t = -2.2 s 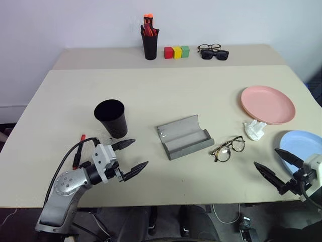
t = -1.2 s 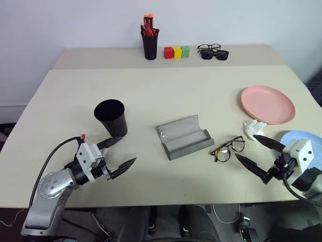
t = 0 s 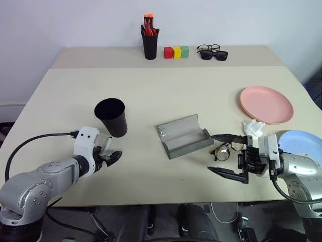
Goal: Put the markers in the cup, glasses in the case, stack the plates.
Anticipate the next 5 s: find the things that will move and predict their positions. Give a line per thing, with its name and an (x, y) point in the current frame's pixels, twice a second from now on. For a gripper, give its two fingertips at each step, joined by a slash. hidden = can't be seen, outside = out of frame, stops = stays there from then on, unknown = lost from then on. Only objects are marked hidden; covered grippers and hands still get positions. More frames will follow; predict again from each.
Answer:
white marker: (105, 152) (112, 159) (121, 168) (131, 116) (130, 100) (118, 90) (104, 79) (94, 74) (98, 80) (101, 84) hidden
left gripper: (101, 147)/(122, 152) (108, 157)/(121, 161) (121, 169)/(123, 171) (131, 115)/(133, 117) (129, 99)/(133, 102) (117, 90)/(121, 92) (103, 80)/(107, 82) (94, 76)/(98, 78) (98, 82)/(102, 83) (98, 86)/(111, 91) (73, 88)/(100, 93)
right gripper: (207, 167)/(210, 136) (206, 165)/(210, 136) (205, 164)/(209, 136) (205, 151)/(213, 124) (204, 146)/(214, 120) (204, 144)/(214, 118) (205, 142)/(214, 117) (205, 141)/(214, 116) (204, 137)/(214, 111) (204, 134)/(214, 108) (202, 133)/(212, 107)

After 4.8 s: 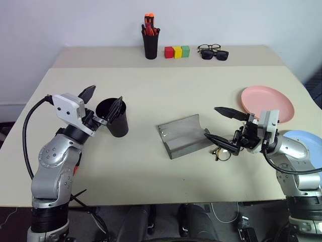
red and black marker: (78, 154) (78, 154) (76, 155) (76, 154) (75, 152) (56, 130) (54, 76) (97, 64) (115, 82) (118, 101) (121, 120)
left gripper: (96, 85)/(122, 96) (40, 91)/(66, 87) (61, 152)/(86, 154) (64, 157)/(82, 158) (69, 157)/(79, 158) (54, 136)/(59, 135) (54, 82)/(59, 82) (95, 71)/(101, 73) (108, 82)/(117, 86) (102, 86)/(120, 94) (95, 89)/(122, 101)
right gripper: (204, 134)/(214, 108) (199, 131)/(209, 106) (196, 133)/(204, 108) (195, 134)/(203, 110) (196, 133)/(204, 110) (199, 137)/(207, 114) (199, 139)/(206, 114) (196, 137)/(204, 111) stops

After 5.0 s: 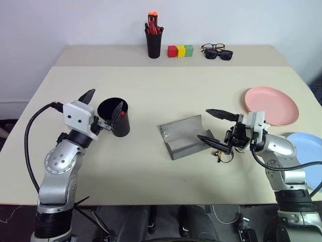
gray glasses case: (187, 137) (190, 137) (188, 136) (188, 136) (188, 136) (188, 136) (191, 136) (195, 138) (192, 132) (187, 124) (192, 125)
tortoiseshell eyeglasses: (231, 150) (233, 151) (232, 149) (231, 148) (231, 148) (231, 148) (232, 149) (234, 151) (240, 162) stops
left gripper: (95, 89)/(122, 101) (115, 74)/(140, 72) (171, 102)/(189, 115) (179, 124)/(193, 141) (177, 135)/(189, 152) (177, 140)/(186, 158) (177, 143)/(185, 161) (179, 147)/(183, 156) (178, 142)/(179, 147) (176, 134)/(177, 140) (179, 134)/(180, 139)
right gripper: (197, 135)/(205, 110) (208, 125)/(222, 104) (229, 124)/(250, 109) (238, 133)/(261, 121) (238, 145)/(259, 132) (235, 159)/(254, 143) (243, 171)/(260, 152) (245, 175)/(262, 154) (245, 174)/(261, 153) (240, 167)/(257, 147) (240, 168)/(258, 151)

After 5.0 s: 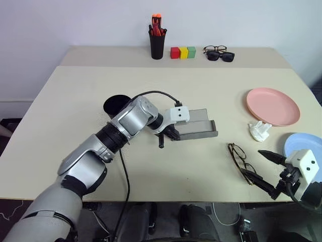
gray glasses case: (192, 125) (196, 126) (200, 128) (199, 125) stops
tortoiseshell eyeglasses: (242, 163) (242, 163) (242, 163) (242, 163) (242, 163) (242, 163) (246, 162) (247, 162) (248, 161) (250, 158) (250, 132)
left gripper: (179, 134)/(180, 139) (182, 133)/(184, 145) (185, 132)/(188, 151) (205, 87)/(212, 113) (197, 94)/(197, 123) (173, 114)/(171, 141) (159, 135)/(160, 161) (157, 138)/(157, 164) (158, 138)/(158, 165) (159, 138)/(159, 166) (160, 140)/(161, 169)
right gripper: (240, 168)/(258, 151) (239, 167)/(257, 150) (238, 166)/(256, 149) (239, 163)/(258, 153) (242, 162)/(260, 154) (237, 161)/(255, 152) (236, 165)/(253, 156) (231, 161)/(247, 151) (240, 159)/(249, 152) (250, 156)/(251, 154) (251, 130)/(252, 128)

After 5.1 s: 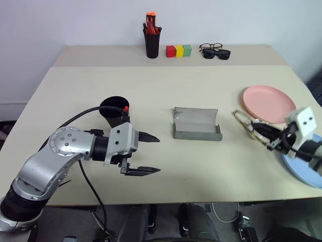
tortoiseshell eyeglasses: (250, 127) (243, 124) (249, 147) (246, 153) (246, 152) (246, 153) (244, 153) (242, 152) (237, 151) stops
right gripper: (251, 125)/(253, 123) (245, 119)/(246, 117) (249, 143)/(253, 139) (250, 146)/(266, 135) (267, 153)/(282, 140) (249, 167)/(260, 151) (243, 162)/(254, 146) (242, 164)/(253, 149) (241, 161)/(252, 146) (247, 158)/(257, 142) (245, 154)/(256, 139)

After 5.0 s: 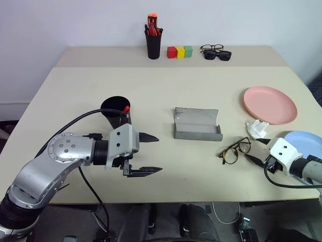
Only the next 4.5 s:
tortoiseshell eyeglasses: (235, 151) (235, 150) (235, 150) (235, 150) (235, 149) (236, 149) (231, 145) (226, 141) (228, 143) (228, 143)
right gripper: (245, 154)/(256, 139) (247, 149)/(256, 132) (245, 154)/(253, 137) (240, 157)/(247, 140) (231, 156)/(240, 139) (230, 158)/(240, 142) (225, 156)/(235, 140) (220, 148)/(230, 132) (226, 141)/(234, 125) (232, 144)/(234, 127)

